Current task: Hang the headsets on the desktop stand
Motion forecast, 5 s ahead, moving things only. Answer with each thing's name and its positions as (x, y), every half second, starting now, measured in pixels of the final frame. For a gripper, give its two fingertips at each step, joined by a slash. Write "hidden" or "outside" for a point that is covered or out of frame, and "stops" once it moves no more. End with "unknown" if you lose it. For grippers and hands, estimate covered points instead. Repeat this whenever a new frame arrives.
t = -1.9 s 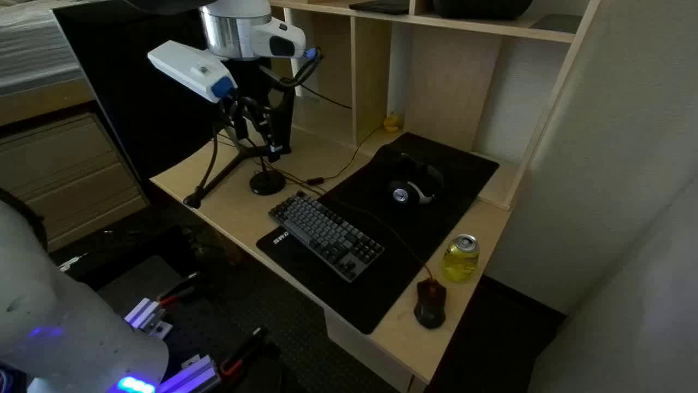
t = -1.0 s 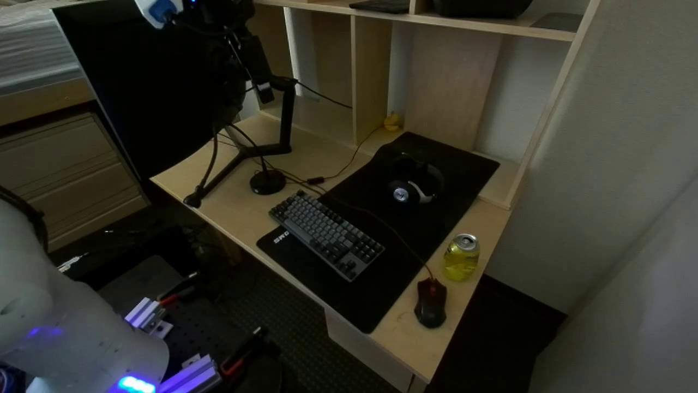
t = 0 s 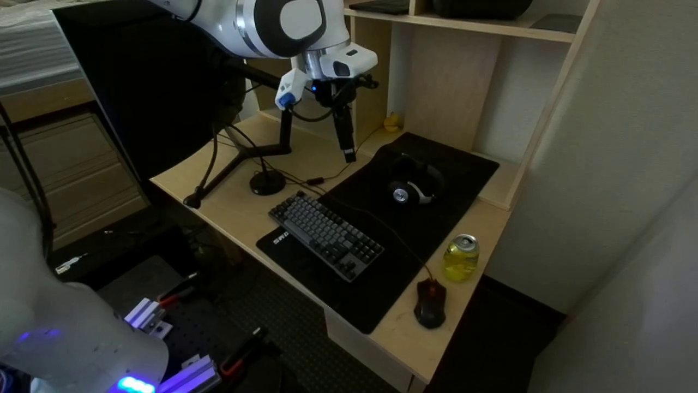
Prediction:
gripper: (353, 159)/(349, 140) (371, 175)/(362, 156) (401, 170)/(398, 150) (406, 184)/(395, 166) (434, 190)/(418, 171) (433, 195)/(417, 177) (447, 188)/(431, 171) (448, 193)/(431, 177) (453, 205)/(434, 189) (445, 208)/(435, 199) (440, 203)/(437, 199)

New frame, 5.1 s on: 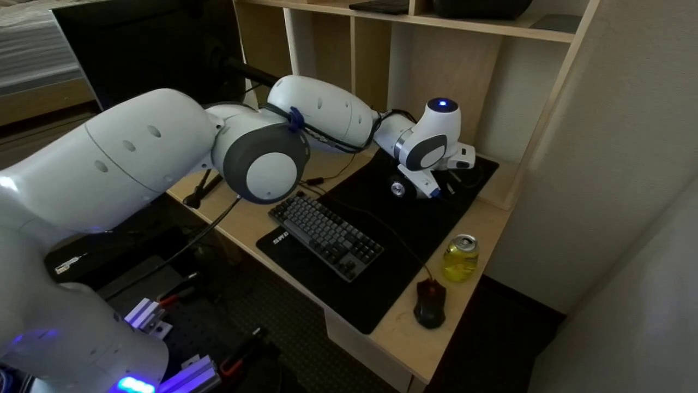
black and silver headset: (408, 174) (408, 160) (408, 142) (385, 129) (345, 113) (335, 110) (329, 104) (328, 105) (338, 114) (342, 107) (326, 102)
gripper: (440, 202)/(436, 198) (442, 182)/(437, 179) (452, 152)/(446, 150) (427, 136)/(421, 135) (383, 122)/(377, 120) (372, 119)/(366, 116) (364, 111)/(359, 109) (364, 110)/(358, 108) (372, 116)/(366, 115) (375, 97)/(369, 98) (351, 90)/(346, 92)

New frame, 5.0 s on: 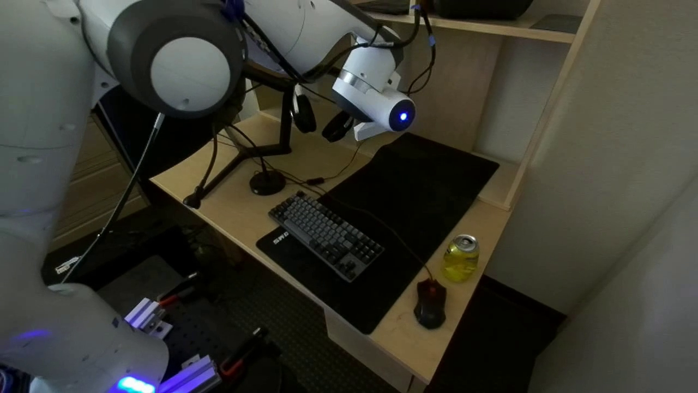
black and silver headset: (326, 102) (327, 102) (329, 88) (329, 92) (329, 93) (313, 79) (290, 42) (281, 44) (276, 44) (272, 41) (259, 37)
gripper: (351, 90)/(346, 92) (351, 93)/(346, 95) (351, 68)/(346, 72) (351, 73)/(346, 76) (351, 73)/(346, 76) (334, 59)/(329, 62) outside outside outside outside outside

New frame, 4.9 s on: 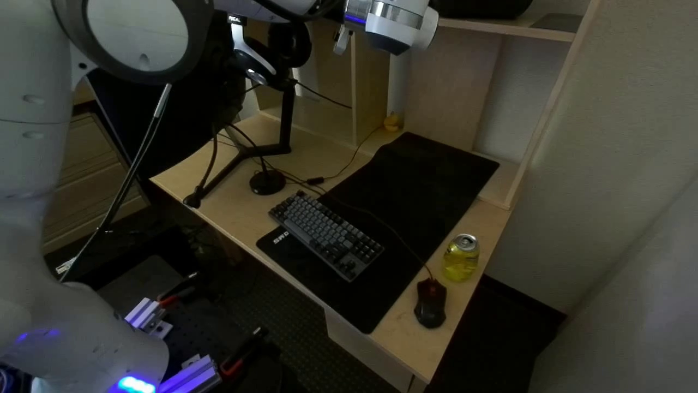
black and silver headset: (269, 40) (231, 29) (212, 24) (212, 29) (223, 35) (235, 40) (244, 46) (246, 52) (231, 53) (232, 45) (235, 46)
gripper: outside outside outside outside outside (221, 12)/(221, 18) (227, 10)/(227, 17) (227, 22)/(227, 28) (215, 12)/(215, 18) outside/(221, 2) outside/(223, 6)

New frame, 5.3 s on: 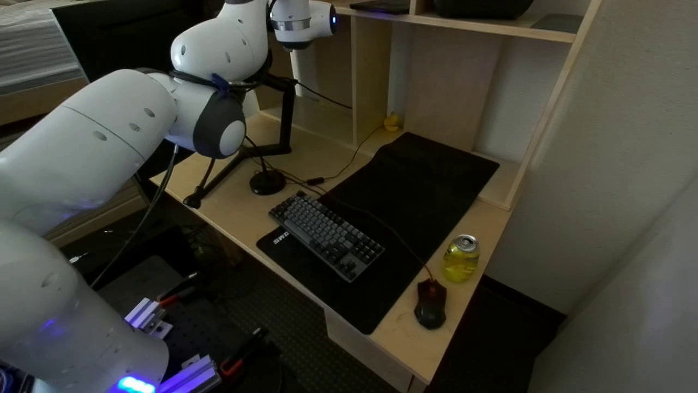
black and silver headset: (239, 55) (243, 59) (243, 57) (242, 55) (242, 54) (242, 53) (246, 49) (246, 54) (244, 58) (246, 57) (251, 47)

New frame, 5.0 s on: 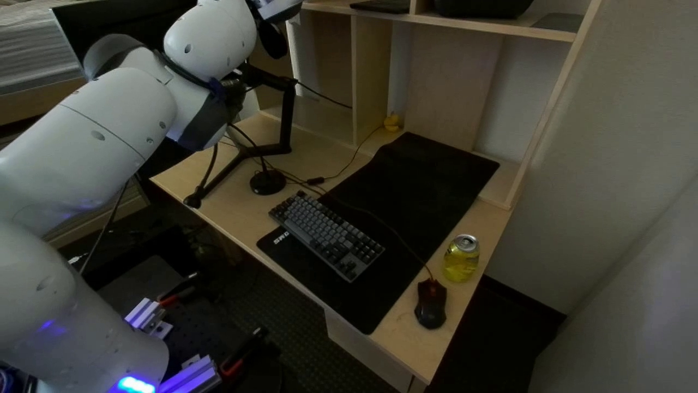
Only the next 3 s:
black and silver headset: (251, 47) (253, 54) (254, 60) (251, 61) (248, 66) (249, 74) (246, 83)
gripper: (239, 13)/(240, 20) (240, 21)/(241, 28) (245, 31)/(245, 37) (237, 24)/(237, 31) (232, 14)/(233, 37) (244, 30)/(244, 54) (255, 38)/(254, 58)

